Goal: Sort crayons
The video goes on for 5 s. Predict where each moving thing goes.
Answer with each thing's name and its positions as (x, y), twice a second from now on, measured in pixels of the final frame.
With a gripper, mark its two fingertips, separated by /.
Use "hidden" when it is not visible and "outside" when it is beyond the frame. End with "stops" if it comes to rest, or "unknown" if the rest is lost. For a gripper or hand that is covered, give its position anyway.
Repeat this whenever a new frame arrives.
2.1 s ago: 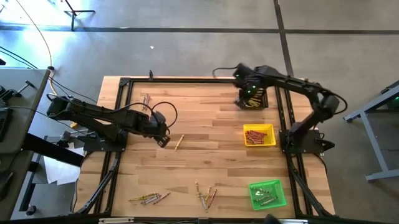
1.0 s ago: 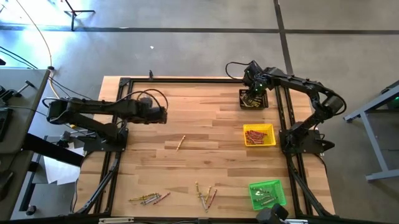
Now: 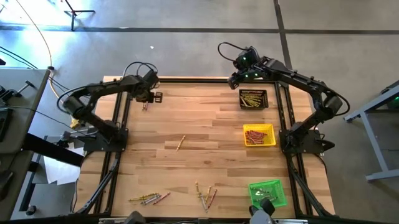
red crayon: (147, 103) (147, 103) (147, 103) (147, 103) (149, 102) (154, 101) (184, 79) (206, 68) (210, 73) (213, 75) (217, 76)
robot's left gripper: (146, 100)/(150, 100) (147, 102)/(150, 102) (146, 102)/(150, 102) (147, 103)/(150, 103) (148, 104)/(151, 104) (151, 105)/(151, 105) (177, 84)/(177, 84) (208, 68)/(208, 68) (210, 75)/(210, 75) (213, 78)/(213, 78) (214, 79)/(214, 79)
robot's right gripper: (230, 79)/(233, 76) (231, 79)/(234, 77) (231, 80)/(234, 77) (231, 80)/(234, 78) (233, 82)/(236, 80) (238, 88)/(241, 86) (234, 82)/(237, 80) (213, 71)/(216, 69) (212, 72)/(214, 70) (210, 71)/(213, 69) (209, 74)/(210, 74)

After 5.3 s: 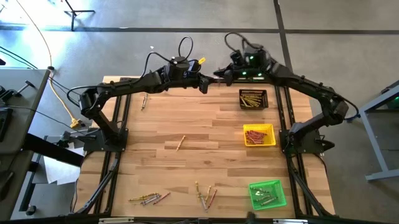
red crayon: (219, 77) (267, 122) (266, 131) (259, 134) (256, 134) stops
robot's left gripper: (213, 79)/(214, 79) (213, 78)/(214, 79) (212, 77)/(214, 78) (213, 78)/(214, 79) (213, 88)/(214, 89) (202, 111)/(204, 112) (183, 131)/(184, 133) (178, 141)/(180, 143) (179, 142)/(181, 146) stops
robot's right gripper: (215, 73)/(215, 73) (258, 120)/(259, 120) (262, 127)/(262, 126) (254, 129)/(254, 129) (251, 130)/(251, 129) (253, 136)/(252, 133) (244, 135)/(244, 130) (238, 132)/(239, 128) (239, 137)/(240, 133) (240, 137)/(240, 133) (239, 130)/(240, 126)

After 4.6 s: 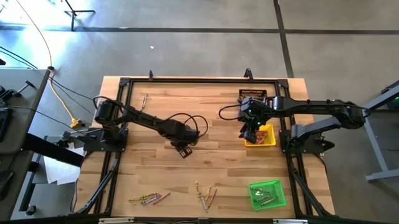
yellow crayon: hidden hidden (216, 106) (218, 100) (221, 97) (222, 96) (226, 95) (242, 94) (246, 98) (249, 100) (249, 101)
robot's left gripper: (178, 142)/(181, 145) (181, 144)/(181, 144) (212, 115)/(212, 115) (216, 105)/(216, 105) (219, 101)/(219, 101) (224, 100)/(224, 100) (223, 99)/(224, 100) (222, 101)/(225, 103) (220, 103)/(222, 105) (187, 110)/(190, 112) (157, 108)/(160, 109)
robot's right gripper: (240, 137)/(240, 133) (239, 129)/(240, 125) (228, 107)/(231, 104) (221, 97)/(224, 94) (222, 94)/(225, 91) (222, 93)/(225, 91) (223, 92)/(224, 92) (242, 86)/(242, 85) (246, 92)/(247, 92) (245, 98)/(248, 96) (232, 78)/(234, 76)

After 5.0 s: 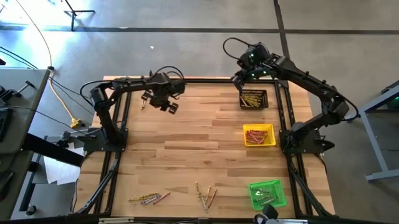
grey crayon: (145, 101) (145, 101) (145, 101) (145, 101) (145, 101) (146, 101) (175, 81) (203, 73) (209, 77) (211, 79) (211, 80)
robot's left gripper: (157, 108)/(160, 109) (149, 97)/(152, 99) (143, 91)/(146, 91) (144, 91)/(146, 91) (146, 96)/(148, 97) (149, 97)/(149, 97) (171, 81)/(171, 81) (204, 65)/(204, 65) (212, 65)/(212, 65) (214, 69)/(214, 69) (216, 68)/(216, 68)
robot's right gripper: (232, 78)/(234, 76) (223, 64)/(226, 62) (222, 59)/(225, 57) (223, 61)/(226, 59) (223, 62)/(226, 60) (222, 62)/(225, 60) (225, 71)/(228, 69) (220, 75)/(223, 73) (211, 78)/(213, 76) (209, 80)/(211, 77) (210, 79)/(210, 79)

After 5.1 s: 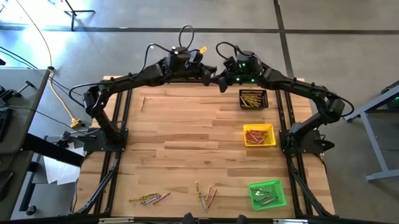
grey crayon: (211, 80) (240, 98) (261, 122) hidden hidden hidden hidden (265, 194) stops
robot's left gripper: (216, 70)/(216, 70) (202, 78)/(204, 80) (202, 82)/(204, 83) (192, 92)/(193, 94) (192, 93)/(193, 95) (188, 99)/(189, 101) (164, 116)/(165, 118) (145, 122)/(147, 125) (140, 131)/(141, 134) (139, 132)/(140, 135) (137, 132)/(137, 135)
robot's right gripper: (210, 79)/(210, 79) (236, 89)/(236, 88) (265, 120)/(266, 120) (262, 157)/(263, 157) (266, 196)/(266, 195) (274, 197)/(275, 195) (269, 190)/(270, 185) (243, 171)/(246, 167) (226, 177)/(230, 174) (219, 193)/(221, 190) (214, 199)/(217, 196)

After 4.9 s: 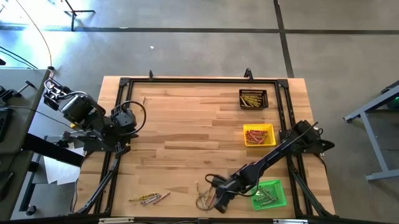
red crayon: (212, 198) (212, 198) (212, 198) hidden hidden hidden hidden hidden (236, 126) (250, 133) (256, 136)
robot's left gripper: (137, 132)/(138, 135) (129, 125)/(128, 128) (120, 116)/(120, 120) (121, 116)/(121, 119) (121, 114)/(121, 117) (122, 113)/(121, 117) (127, 113)/(127, 116) (139, 115)/(140, 118) (148, 120)/(149, 122) (148, 116)/(149, 119) (148, 116)/(149, 119)
robot's right gripper: (217, 202)/(218, 198) (210, 190)/(214, 192) (213, 196)/(217, 197) (210, 197)/(215, 198) (217, 194)/(218, 195) (211, 181)/(211, 181) (212, 144)/(213, 144) (214, 113)/(214, 113) (232, 119)/(232, 119) (248, 125)/(248, 125) (250, 132)/(254, 130)

